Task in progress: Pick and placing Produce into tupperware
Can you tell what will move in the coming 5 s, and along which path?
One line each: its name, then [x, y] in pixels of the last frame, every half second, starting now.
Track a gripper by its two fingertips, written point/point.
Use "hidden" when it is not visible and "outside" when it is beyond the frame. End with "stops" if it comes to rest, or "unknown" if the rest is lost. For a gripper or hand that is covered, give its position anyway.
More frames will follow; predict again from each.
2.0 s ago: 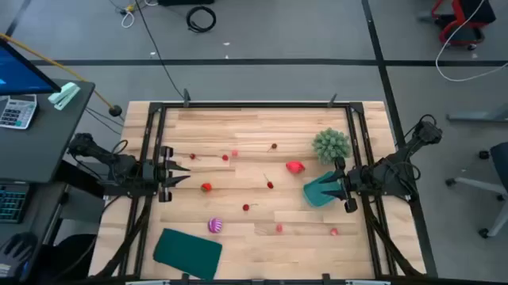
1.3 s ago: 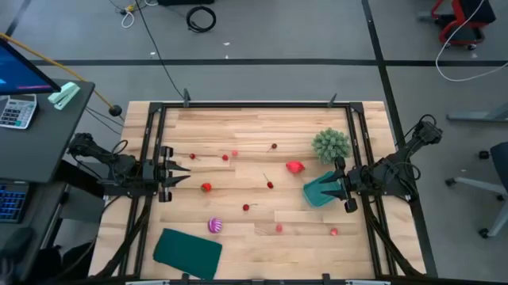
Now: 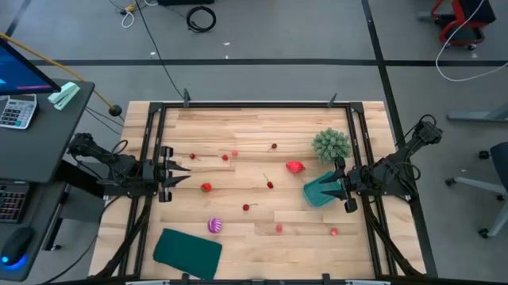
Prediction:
robot's left gripper: [190, 170]/[190, 176] [190, 170]/[190, 176] [191, 170]/[190, 176] [195, 176]/[195, 180] [192, 169]/[192, 174] [186, 163]/[186, 168] [177, 153]/[177, 159] [172, 149]/[172, 154] [168, 147]/[169, 152] [165, 145]/[166, 149] [162, 143]/[163, 146]
robot's right gripper: [321, 193]/[319, 184] [321, 193]/[319, 184] [321, 193]/[319, 184] [321, 193]/[319, 184] [321, 193]/[319, 184] [321, 192]/[319, 183] [341, 172]/[338, 163] [333, 158]/[333, 148] [294, 175]/[295, 165] [286, 177]/[287, 167] [287, 166]/[290, 153]

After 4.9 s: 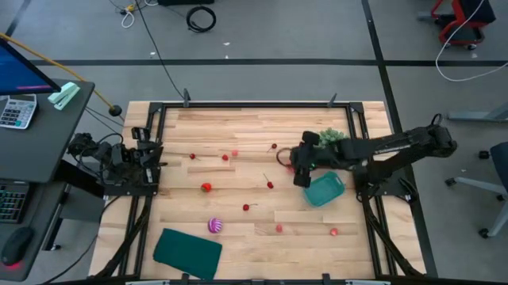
large red toy fruit: [295, 167] [295, 167] [295, 167] [295, 167] [293, 165] [287, 163] [308, 179] [321, 192] [320, 197] [317, 199] [317, 199]
robot's right gripper: [288, 165]/[290, 153] [287, 171]/[290, 158] [293, 175]/[296, 162] [294, 174]/[298, 162] [291, 171]/[295, 162] [284, 172]/[287, 162] [302, 188]/[307, 177] [317, 196]/[324, 186] [312, 203]/[319, 194] [312, 204]/[319, 193] [321, 212]/[330, 202]

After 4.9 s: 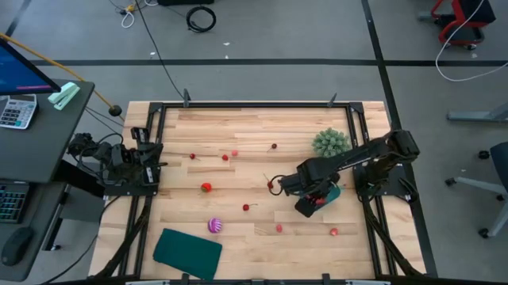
robot's left gripper: [162, 144]/[163, 145] [163, 144]/[163, 145] [157, 140]/[158, 142] [153, 137]/[154, 139] [151, 136]/[151, 137] stops
robot's right gripper: [317, 208]/[326, 197] [326, 234]/[336, 223] [326, 239]/[338, 231] [331, 238]/[344, 233] [329, 235]/[340, 231] [330, 233]/[336, 231] [331, 232]/[336, 231] [329, 231]/[339, 226] [327, 229]/[336, 223] [325, 229]/[334, 224] [326, 227]/[331, 225]

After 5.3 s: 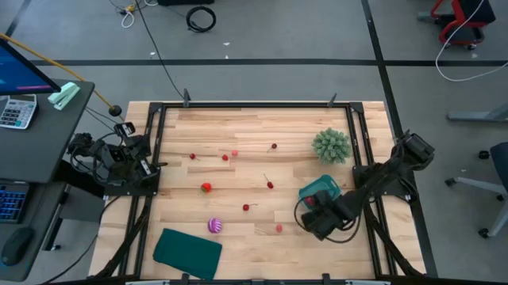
large red toy fruit: [314, 199] hidden hidden hidden [302, 172] stops
teal plastic container: [320, 193] [317, 187] [315, 180] stops
robot's left gripper: [148, 135]/[149, 136] [148, 134]/[149, 136] [148, 134]/[148, 135] [147, 134]/[148, 135] [148, 134]/[149, 136] [151, 136]/[151, 138] [157, 141]/[157, 142] stops
robot's right gripper: [317, 219]/[322, 217] [300, 189]/[304, 187] [306, 177]/[311, 174] [302, 179]/[308, 174] [278, 161]/[283, 155] [269, 157]/[272, 150] [266, 152]/[269, 145] [268, 155]/[270, 148] [269, 153]/[271, 148] [268, 146]/[268, 146] [264, 141]/[264, 141]

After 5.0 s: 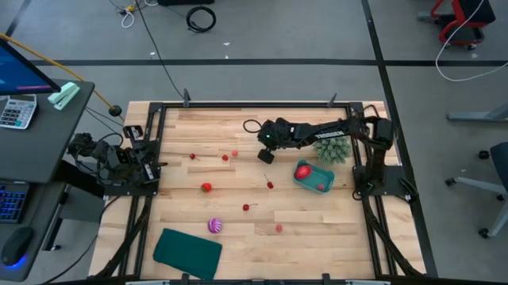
robot's left gripper: [157, 140]/[157, 141] [157, 141]/[157, 141] [157, 141]/[157, 141] [155, 139]/[156, 141] [156, 141]/[156, 143] [162, 122]/[168, 128] [164, 118]/[170, 124] [190, 151]/[193, 158] [192, 149]/[195, 156] [198, 154]/[202, 162] [198, 157]/[202, 164]
robot's right gripper: [264, 141]/[264, 141] [287, 162]/[287, 162] [304, 175]/[304, 175] [303, 177]/[305, 176] [284, 157]/[288, 151] [286, 134]/[291, 129] stops

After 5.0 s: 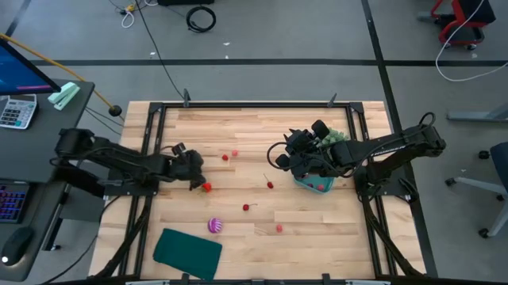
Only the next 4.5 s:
robot's left gripper: [198, 157]/[202, 164] [196, 153]/[200, 159] [206, 154]/[206, 154] [204, 157]/[206, 161] [198, 151]/[202, 158] [199, 152]/[200, 155] [200, 153]/[200, 153] [200, 153]/[204, 158] [196, 147]/[199, 152] [193, 146]/[196, 150]

